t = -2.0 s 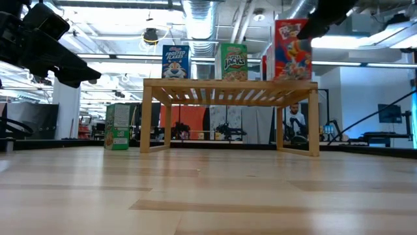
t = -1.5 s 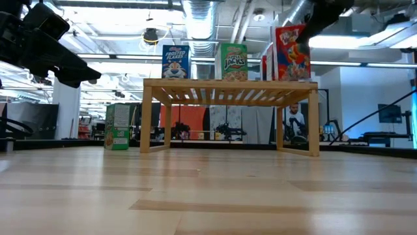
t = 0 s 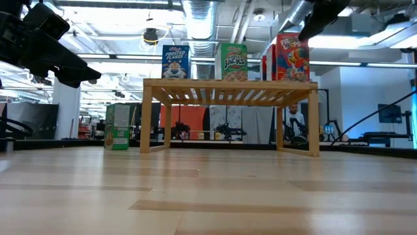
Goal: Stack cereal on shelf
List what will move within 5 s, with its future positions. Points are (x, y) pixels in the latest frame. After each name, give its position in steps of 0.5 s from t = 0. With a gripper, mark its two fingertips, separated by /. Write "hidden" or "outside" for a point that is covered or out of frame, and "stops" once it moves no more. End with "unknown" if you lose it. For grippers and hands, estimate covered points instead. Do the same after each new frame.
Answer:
blue Frosted Flakes box: hidden hidden hidden hidden hidden hidden hidden hidden hidden (326, 79) (275, 82)
robot's right gripper: (293, 46)/(289, 51) (297, 32)/(294, 39) (337, 27)/(338, 43) (390, 38)/(395, 55) outside outside outside outside outside (344, 64)/(341, 80) (266, 68)/(265, 79)

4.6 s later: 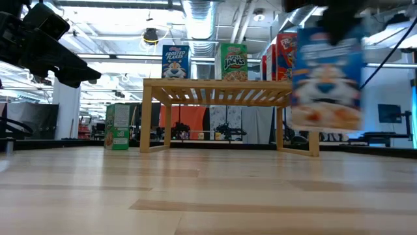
blue Frosted Flakes box: (326, 79) (262, 83) (231, 94) (224, 99) (223, 99) (239, 112) (250, 121) stops
robot's right gripper: (321, 63)/(320, 78) (259, 70)/(257, 79) (233, 82)/(232, 89) (228, 83)/(227, 90) (227, 83)/(226, 90) (225, 83)/(225, 91) (230, 56)/(229, 65) (257, 23)/(253, 30) (290, 40)/(283, 50) (314, 73)/(304, 81) (319, 91)/(309, 97)

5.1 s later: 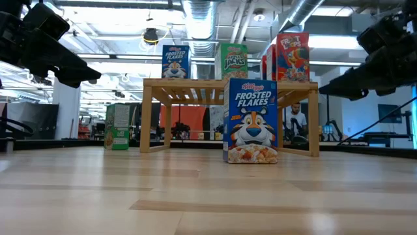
robot's left gripper: (101, 76)/(88, 70) (101, 76)/(88, 70) (101, 76)/(88, 70) (101, 76)/(88, 70) (106, 62)/(96, 55) (109, 26)/(100, 18) (120, 10)/(114, 1) (163, 12)/(160, 4) (199, 37)/(201, 31) (217, 52)/(222, 47) (224, 68)/(232, 62)
robot's right gripper: (320, 96)/(310, 102) (322, 108)/(313, 115) (322, 109)/(313, 115) (322, 109)/(313, 115) (322, 109)/(313, 115) (322, 109)/(313, 115) (322, 109)/(313, 115) (322, 109)/(313, 115) (322, 109)/(313, 115) (323, 110)/(314, 116) (323, 113)/(314, 118)

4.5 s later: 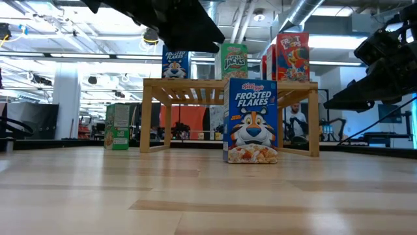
blue Frosted Flakes box: (250, 121) (250, 121) (250, 121) (250, 121) (250, 121) (225, 93) (193, 59) (177, 46) (171, 48) (170, 50) (172, 53)
robot's left gripper: (217, 52)/(222, 47) (224, 68)/(232, 62) (226, 73)/(234, 67) (239, 84)/(249, 79) (236, 98)/(244, 95) (235, 92)/(240, 90) (193, 49)/(193, 44) (159, 12)/(158, 10) (161, 28)/(159, 25) (165, 41)/(163, 37) (169, 44)/(167, 41)
robot's right gripper: (323, 110)/(314, 116) (323, 113)/(314, 118) (324, 115)/(315, 120) (326, 121)/(317, 125) stops

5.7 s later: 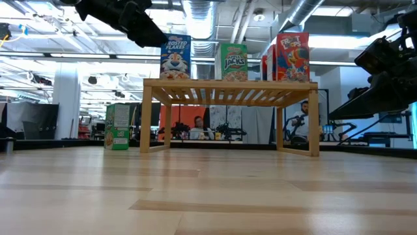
robot's left gripper: (168, 45)/(167, 41) (163, 46)/(163, 42) (160, 40)/(162, 36) (164, 23)/(163, 17) (181, 44)/(183, 42) (184, 52)/(187, 51) (184, 51)/(188, 50) (157, 32)/(158, 32) (125, 34)/(120, 42) (128, 63)/(118, 72) (123, 86)/(111, 92)

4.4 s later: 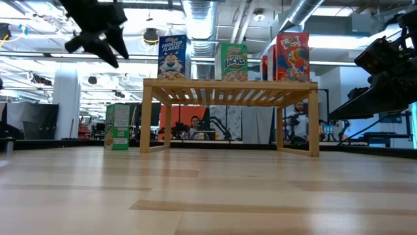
robot's left gripper: (128, 57)/(118, 66) (124, 83)/(113, 90) (118, 89)/(108, 93) (119, 88)/(109, 92) (122, 96)/(112, 100) (122, 104)/(112, 107) (122, 101)/(111, 105) (122, 105)/(111, 109) (123, 102)/(111, 106) (124, 103)/(113, 107) (117, 106)/(109, 107)

